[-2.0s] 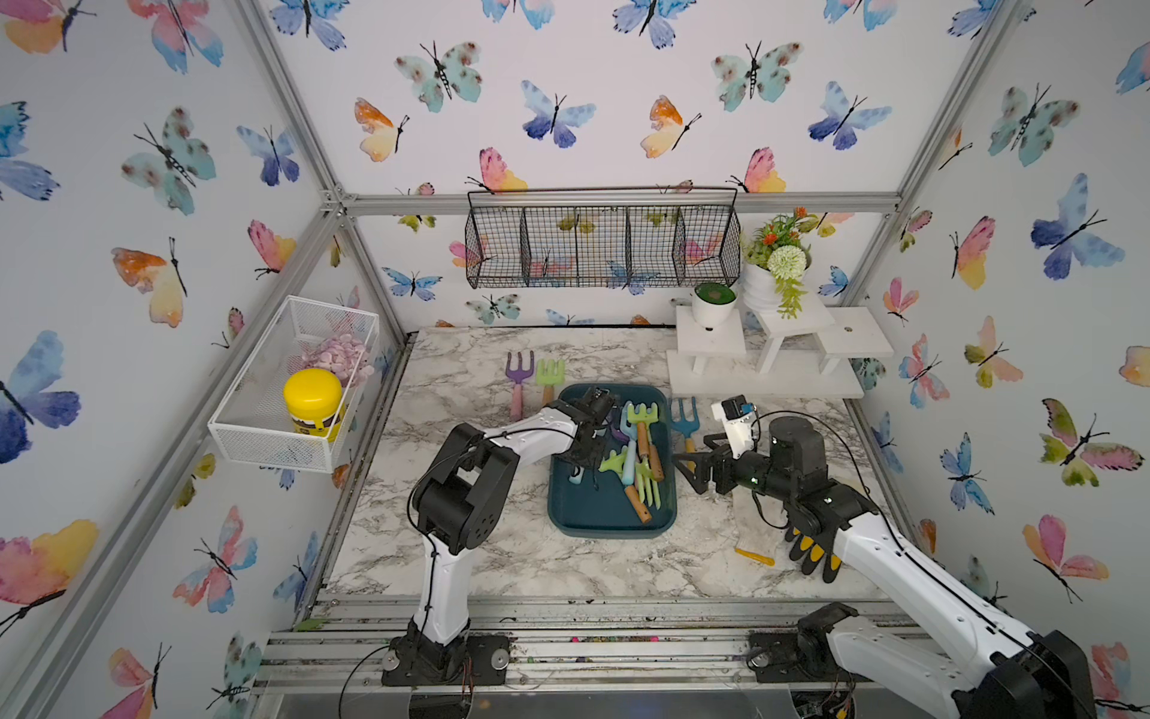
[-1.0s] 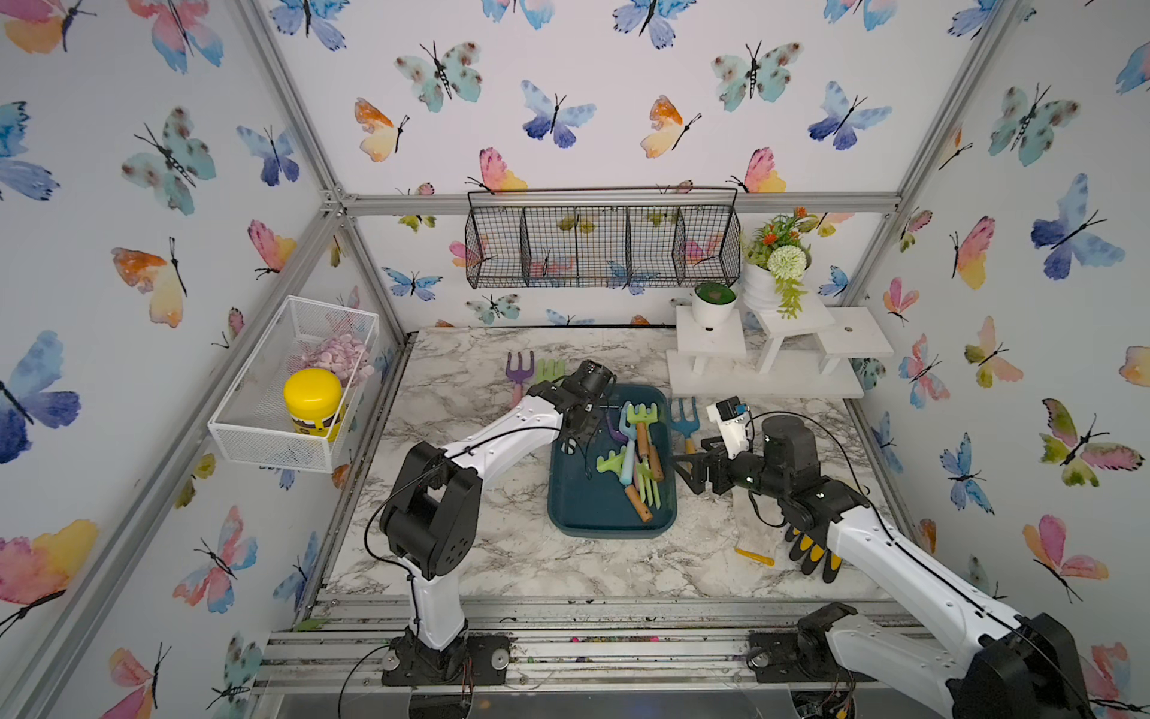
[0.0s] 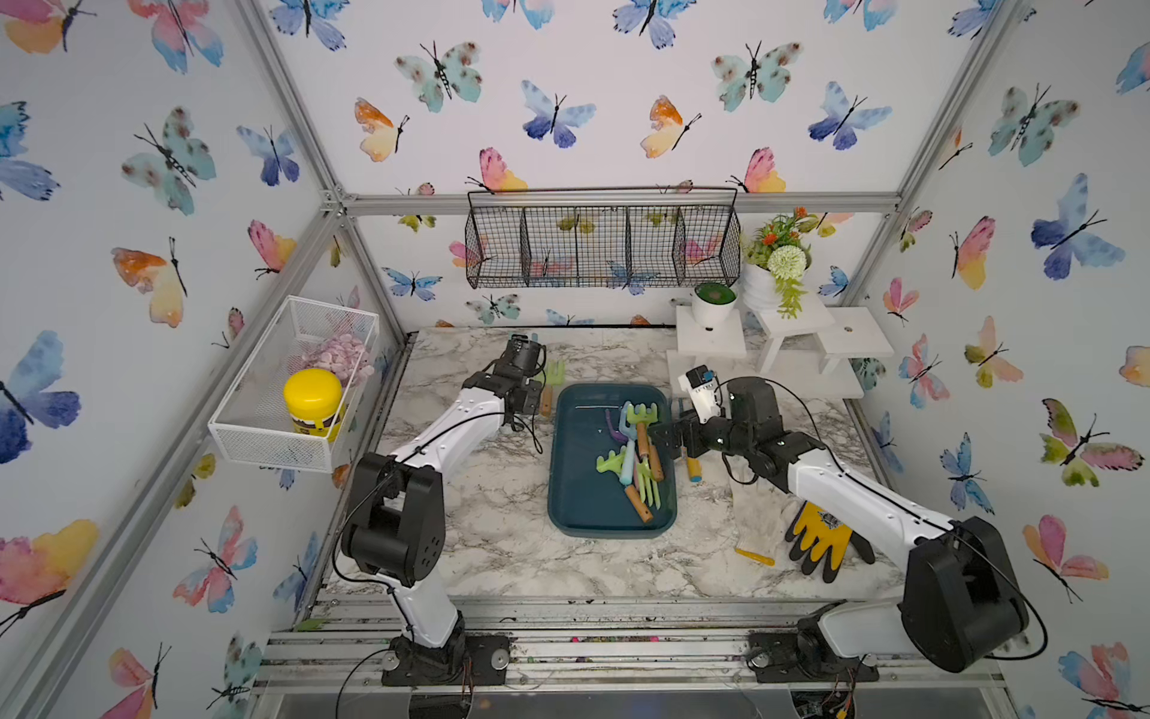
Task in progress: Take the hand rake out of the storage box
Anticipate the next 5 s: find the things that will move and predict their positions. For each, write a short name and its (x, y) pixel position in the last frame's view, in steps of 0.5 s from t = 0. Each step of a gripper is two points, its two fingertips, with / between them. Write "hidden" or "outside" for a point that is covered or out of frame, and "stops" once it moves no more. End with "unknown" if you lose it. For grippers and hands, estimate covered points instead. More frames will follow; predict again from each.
light blue hand fork: (521, 395) (501, 389) (489, 386) stops
left gripper: (514, 406)/(525, 408) (495, 400)/(506, 402) (484, 399)/(495, 401) (481, 399)/(494, 401) (483, 401)/(501, 404) (496, 411)/(518, 411) (537, 434)/(553, 418) (592, 463)/(601, 438) (610, 484)/(623, 462) (618, 498)/(633, 479) (629, 504)/(644, 491)
right gripper: (649, 428)/(665, 458) (641, 427)/(660, 455) (636, 429)/(657, 455) (634, 430)/(656, 455) (634, 430)/(656, 455) (635, 430)/(657, 455) (646, 434)/(666, 462) (671, 447)/(692, 481) (673, 455)/(694, 486) stops

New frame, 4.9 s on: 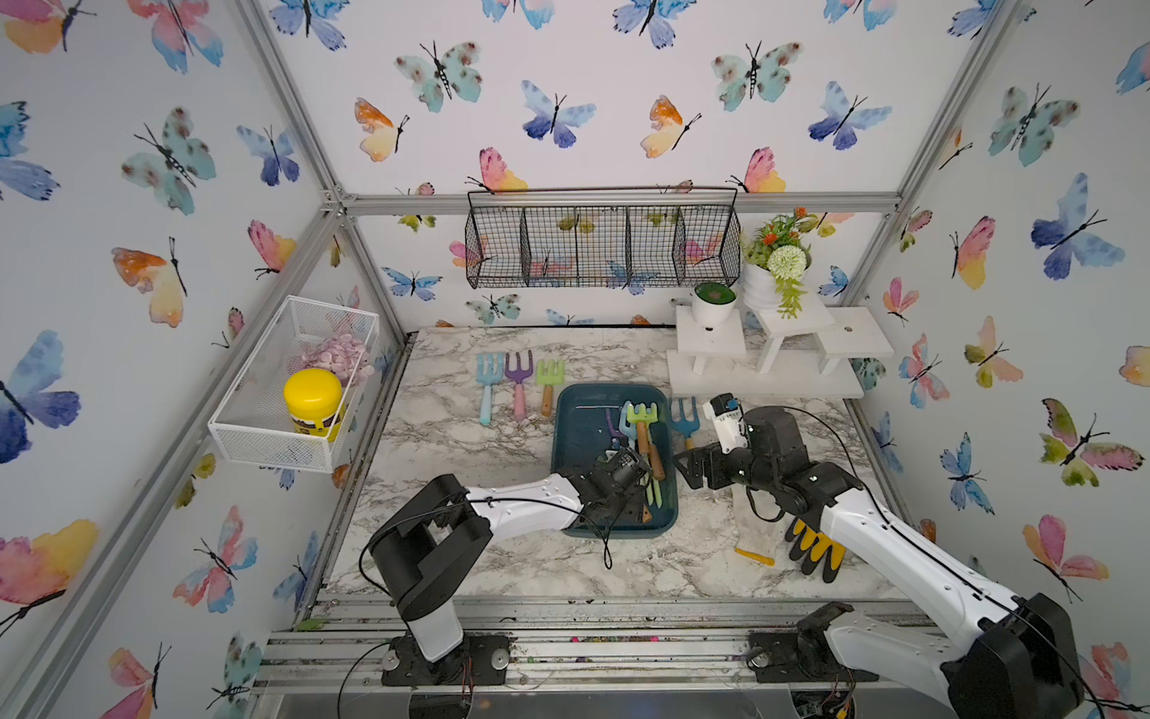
wide green rake with wooden handle: (627, 485) (631, 484) (629, 482) (615, 478) (615, 478) (615, 478) (614, 480) (611, 483) (606, 485) (602, 478) (602, 462)
left gripper: (627, 505)/(643, 491) (638, 502)/(649, 491) (634, 498)/(643, 489) (609, 485)/(618, 476) (607, 487)/(618, 476) (609, 492)/(629, 476) (613, 496)/(631, 482) (611, 498)/(625, 491) (598, 498)/(611, 498) (593, 488)/(605, 490) (593, 473)/(604, 475)

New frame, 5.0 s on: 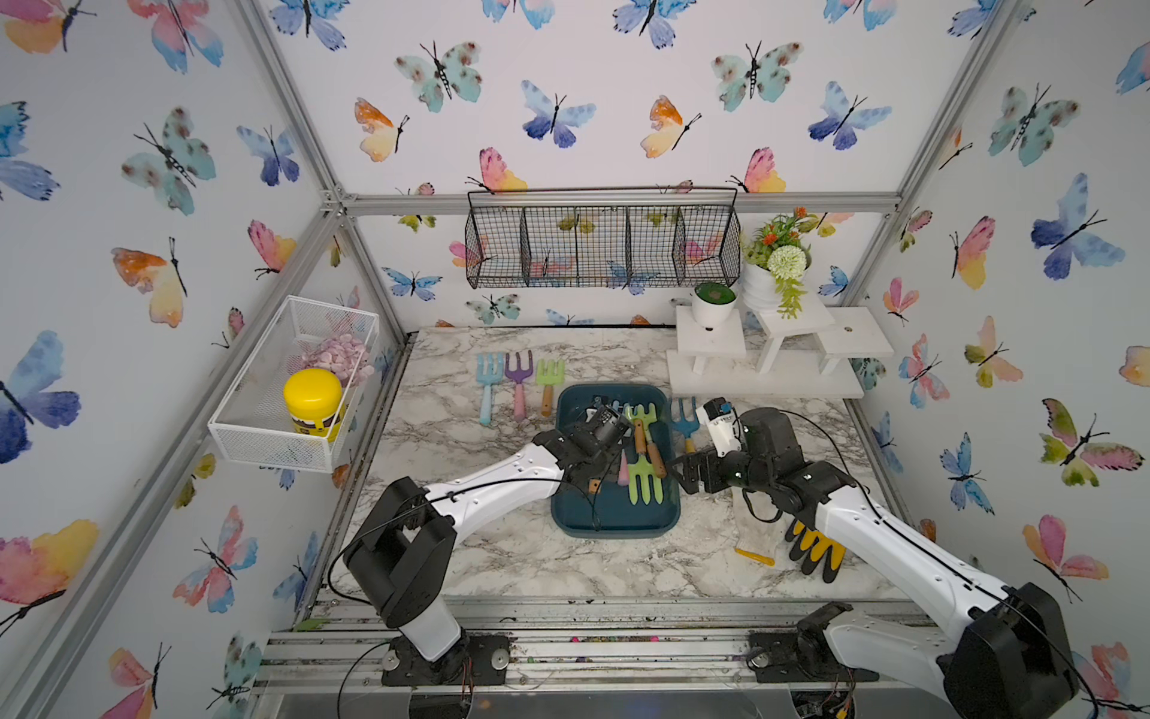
wide green rake with wooden handle: (602, 462) (568, 442) (510, 448) (495, 455) (488, 457) stops
left gripper: (593, 473)/(604, 475) (559, 451)/(570, 455) (503, 460)/(514, 462) (487, 464)/(498, 468) (480, 466)/(493, 470) (479, 467)/(495, 471) (476, 466)/(500, 471) (493, 457)/(517, 454) (515, 453)/(530, 437) (542, 455)/(545, 426) (582, 461)/(587, 436)
right gripper: (670, 462)/(692, 493) (670, 464)/(692, 494) (668, 475)/(692, 503) (668, 483)/(691, 511) (666, 487)/(688, 514) (663, 489)/(687, 516) (665, 487)/(688, 514) (667, 485)/(690, 513) stops

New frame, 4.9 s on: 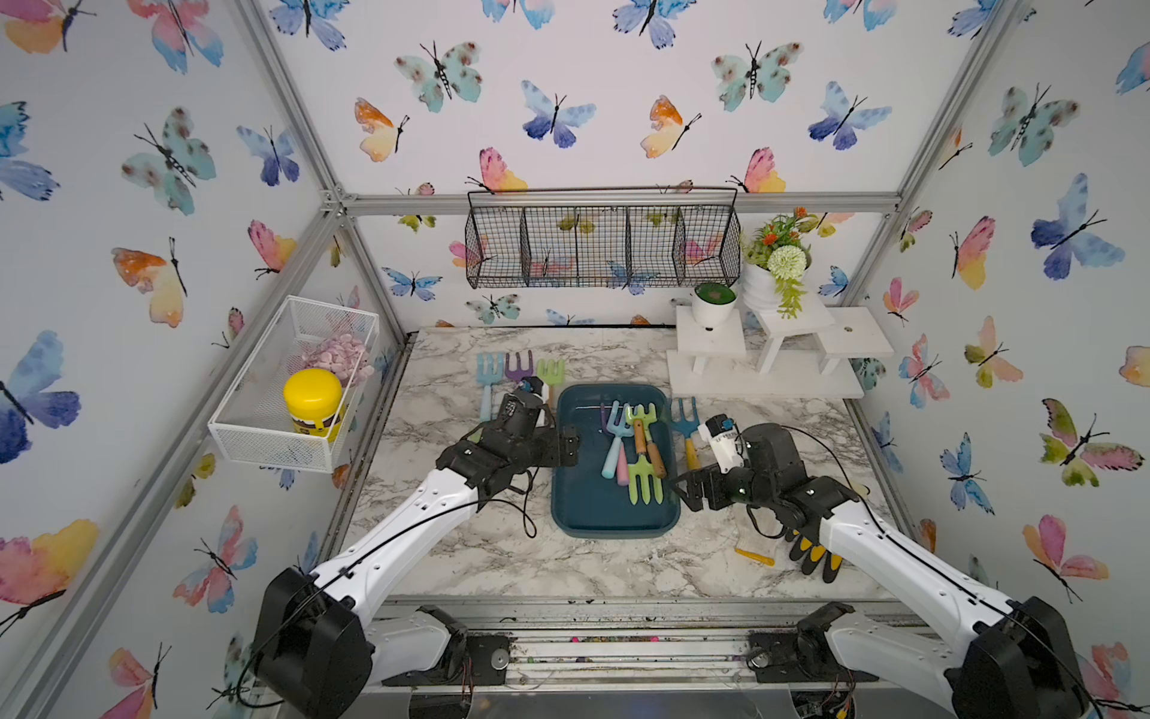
light blue hand rake: (615, 440) (615, 440) (615, 440) (615, 440) (614, 442) (612, 444) (610, 445) (599, 446) (590, 436) (577, 434) (536, 450)
left gripper: (573, 462)/(575, 435) (616, 458)/(632, 440) (613, 454)/(634, 450) (610, 450)/(632, 453) (609, 450)/(623, 453) (606, 451)/(618, 455) (603, 453)/(614, 456) (592, 453)/(602, 457) (581, 444)/(592, 447) (568, 443)/(579, 447) (528, 462)/(539, 466)

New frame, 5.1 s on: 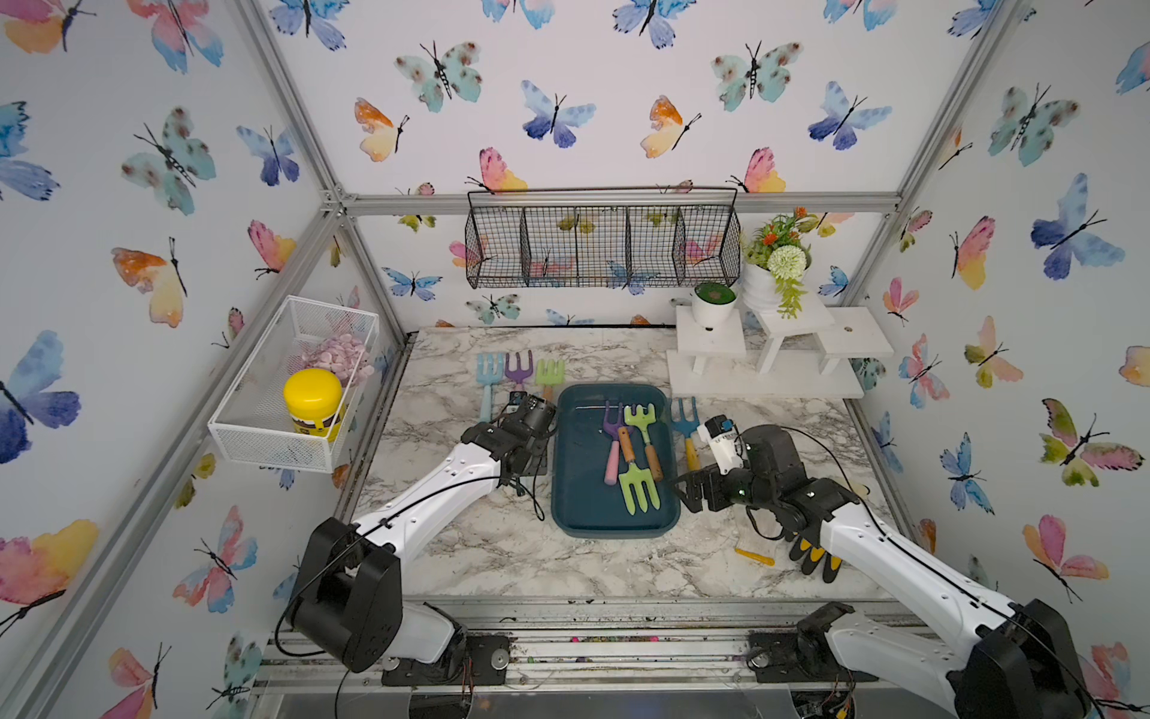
left gripper: (517, 467)/(528, 471) (517, 481)/(528, 483) (517, 485)/(528, 487) (507, 478)/(518, 480) (505, 474)/(520, 476) (507, 472)/(531, 474) (532, 468)/(552, 460) (569, 471)/(587, 455) (584, 471)/(604, 461) (596, 469)/(618, 466) (602, 465)/(625, 467)

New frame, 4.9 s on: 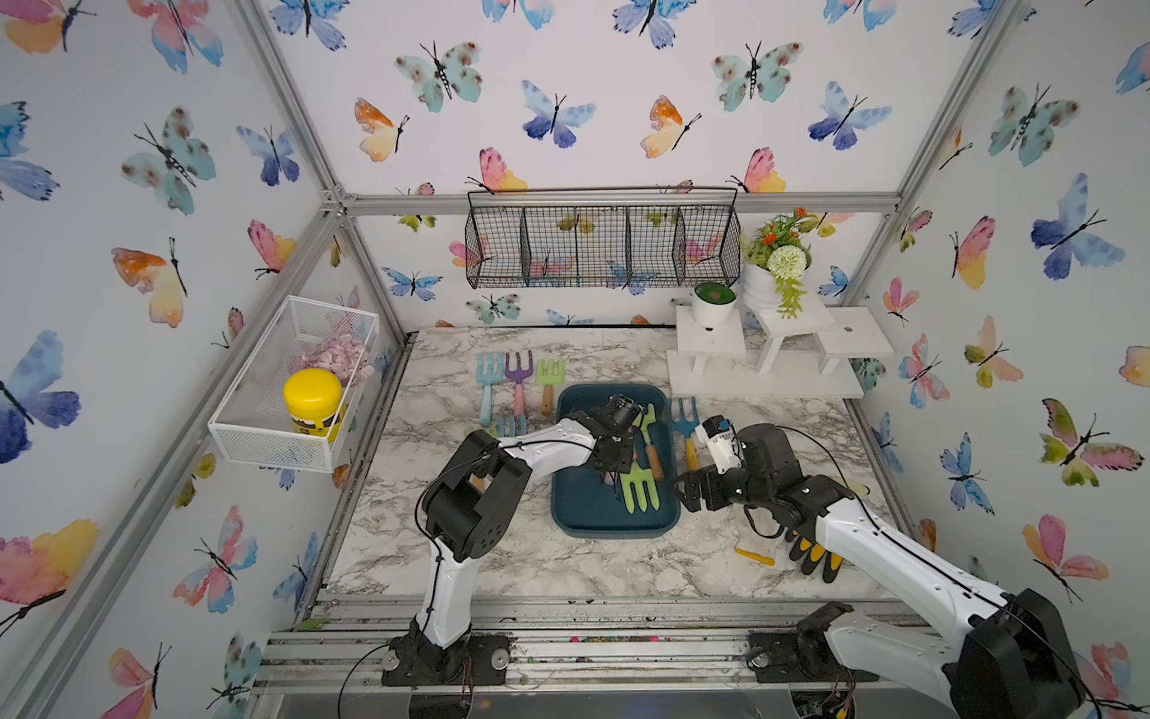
purple rake with pink handle: (613, 442) (613, 442) (613, 441) (613, 428) (609, 421) (576, 435) (539, 446) (537, 463) stops
left gripper: (602, 466)/(625, 467) (604, 462)/(622, 465) (602, 459)/(613, 462) (602, 448)/(612, 452) (596, 441)/(607, 444) (566, 457)/(577, 460) (530, 471)/(541, 475) (528, 485)/(539, 488) stops

